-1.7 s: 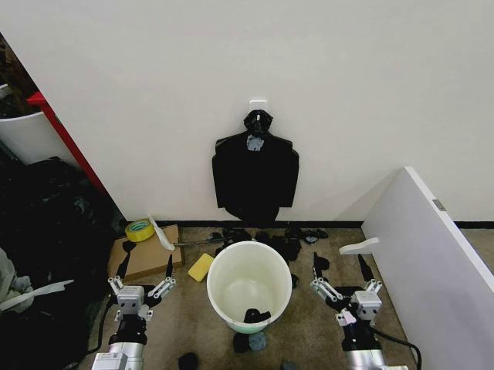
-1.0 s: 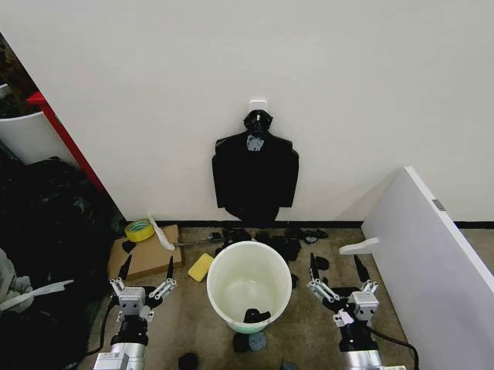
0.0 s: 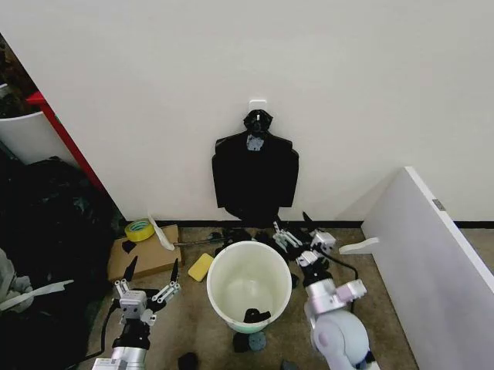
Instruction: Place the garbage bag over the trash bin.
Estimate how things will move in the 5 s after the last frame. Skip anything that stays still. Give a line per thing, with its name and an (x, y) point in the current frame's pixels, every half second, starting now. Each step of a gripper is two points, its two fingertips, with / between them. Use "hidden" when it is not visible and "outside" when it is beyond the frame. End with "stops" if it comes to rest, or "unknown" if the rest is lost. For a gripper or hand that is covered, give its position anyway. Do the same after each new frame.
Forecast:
black garbage bag: (255, 173) (255, 173) (255, 173) (257, 172) (260, 171) (257, 172) (257, 176) (255, 177) (252, 184) (256, 190) (252, 196)
robot's right gripper: (303, 213)/(277, 213) (281, 175)/(269, 167) (256, 163)/(247, 151) (262, 146)/(255, 132) (261, 138)/(258, 132) (261, 137)/(261, 137) (259, 175)/(259, 175) (253, 212)/(253, 212) (251, 241)/(251, 241) (253, 256)/(253, 256) (250, 272)/(250, 272)

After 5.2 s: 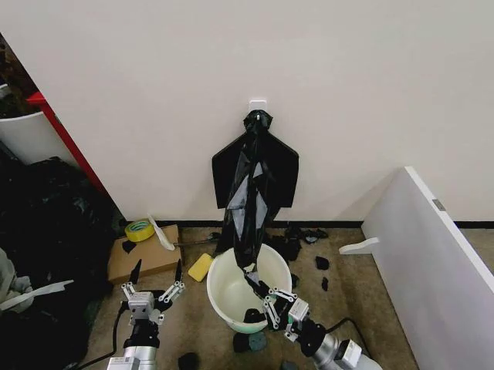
robot's left gripper: (142, 262)/(179, 262) (149, 243)/(185, 245) (193, 209)/(223, 218) (221, 203)/(245, 210) (234, 199)/(243, 200) (230, 196)/(230, 196) (224, 191)/(224, 191) (223, 194)/(224, 194) (222, 196)/(222, 196) (216, 201)/(216, 201) (214, 201)/(214, 201)
robot's right gripper: (249, 280)/(248, 280) (254, 262)/(254, 262) (247, 256)/(247, 257) (249, 253)/(249, 253) (253, 252)/(253, 252) (258, 249)/(258, 249) (289, 246)/(276, 254) (306, 200)/(275, 221) (279, 185)/(256, 213) (261, 182)/(244, 212) (252, 190)/(242, 210)

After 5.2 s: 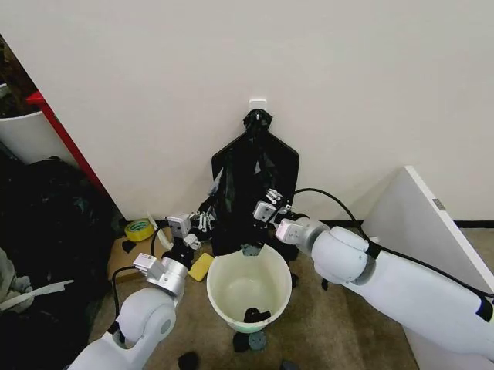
black garbage bag: (244, 193) (245, 193) (241, 193) (238, 193) (233, 193) (231, 193) (228, 192) (225, 190) (226, 186) (232, 189) (230, 193)
robot's left gripper: (212, 198)/(212, 198) (210, 197)/(210, 197) (207, 197)/(207, 197) (201, 194)/(201, 194) (200, 192)/(200, 192) (202, 196)/(202, 196) (189, 195)/(190, 195) (191, 193)/(191, 193) (191, 191)/(191, 191) (189, 192)/(189, 192) (186, 192)/(186, 192)
robot's right gripper: (257, 193)/(251, 206) (265, 202)/(265, 202) (277, 189)/(277, 189) (296, 196)/(294, 198) (321, 187)/(302, 197) (273, 188)/(247, 217) (237, 172)/(220, 203) (245, 186)/(233, 209) (250, 190)/(246, 196) (259, 194)/(259, 194) (267, 177)/(267, 177)

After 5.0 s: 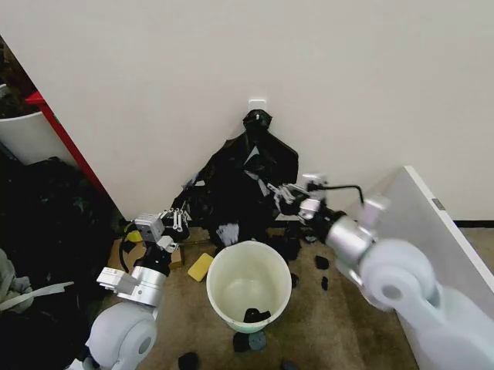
black garbage bag: (230, 193) (235, 217) (238, 241) (249, 260) (249, 278) (247, 290) (244, 301) stops
robot's left gripper: (186, 192)/(186, 192) (190, 214)/(190, 214) (194, 233)/(194, 233) (219, 250)/(220, 250) (206, 272)/(207, 272) (201, 295)/(202, 295) (193, 309)/(193, 309) (192, 302)/(192, 302) (187, 294)/(187, 294) (184, 306)/(195, 307) (172, 309)/(201, 314)
robot's right gripper: (267, 177)/(267, 177) (275, 203)/(275, 203) (274, 232)/(274, 232) (287, 255)/(287, 255) (296, 285)/(296, 284) (297, 306)/(297, 306) (294, 325)/(294, 325) (291, 319)/(291, 319) (290, 313)/(290, 313) (299, 326)/(288, 327) (303, 323)/(275, 337)

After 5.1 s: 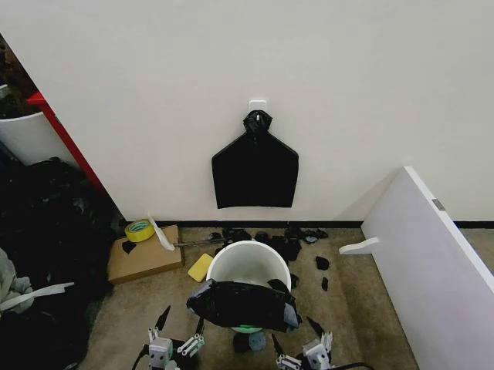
black garbage bag: (244, 305) (244, 305) (244, 305) (244, 305) (244, 305) (239, 306) (232, 301) (232, 282) (232, 271) (227, 271) (226, 273)
pale green trash bin: (249, 287) (249, 287) (249, 287) (249, 287) (249, 287) (246, 287) (242, 281) (247, 267) (251, 261) (248, 265) (247, 270)
robot's left gripper: (171, 309)/(202, 313) (162, 288)/(199, 293) (162, 277)/(199, 285) (140, 292)/(179, 294) (151, 299)/(191, 303) (153, 298)/(193, 303) (151, 297)/(191, 301) (151, 293)/(190, 297) (152, 289)/(192, 293) (149, 289)/(188, 292) (146, 289)/(185, 291)
robot's right gripper: (304, 319)/(274, 335) (313, 262)/(283, 279) (281, 256)/(264, 279) (259, 240)/(246, 262) (253, 239)/(244, 255) (249, 247)/(246, 253) (251, 247)/(250, 248) (270, 230)/(270, 230) (279, 237)/(279, 237) (281, 244)/(280, 244) (276, 252)/(276, 252)

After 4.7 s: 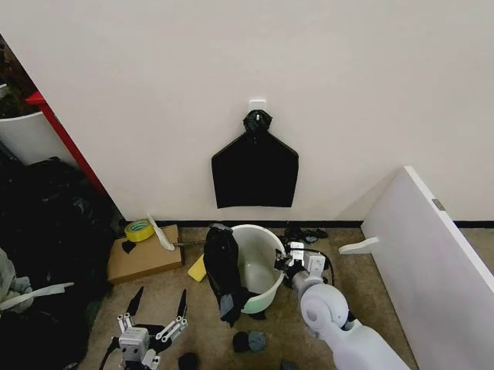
black garbage bag: (225, 273) (226, 273) (227, 274) (227, 274) (227, 274) (227, 274) (227, 274) (227, 274) (226, 274) (229, 266) (231, 260)
pale green trash bin: (246, 269) (247, 270) (248, 271) (248, 271) (248, 271) (248, 271) (248, 271) (248, 271) (248, 271) (252, 265) (255, 260)
robot's left gripper: (144, 290)/(184, 292) (142, 289)/(182, 291) (147, 287)/(185, 289) (167, 280)/(202, 283) (169, 260)/(200, 261) (197, 259)/(225, 261) (206, 268)/(232, 266) (208, 269)/(228, 266) (214, 267)/(220, 266) (213, 264)/(214, 263) (227, 242)/(228, 242)
robot's right gripper: (278, 249)/(277, 249) (280, 252)/(273, 252) (308, 238)/(286, 237) (305, 238)/(275, 240) (323, 237)/(291, 237) (333, 247)/(301, 246) (338, 252)/(305, 249) (337, 252)/(304, 249) (336, 251)/(303, 249) (335, 252)/(302, 250) (301, 239)/(271, 238)

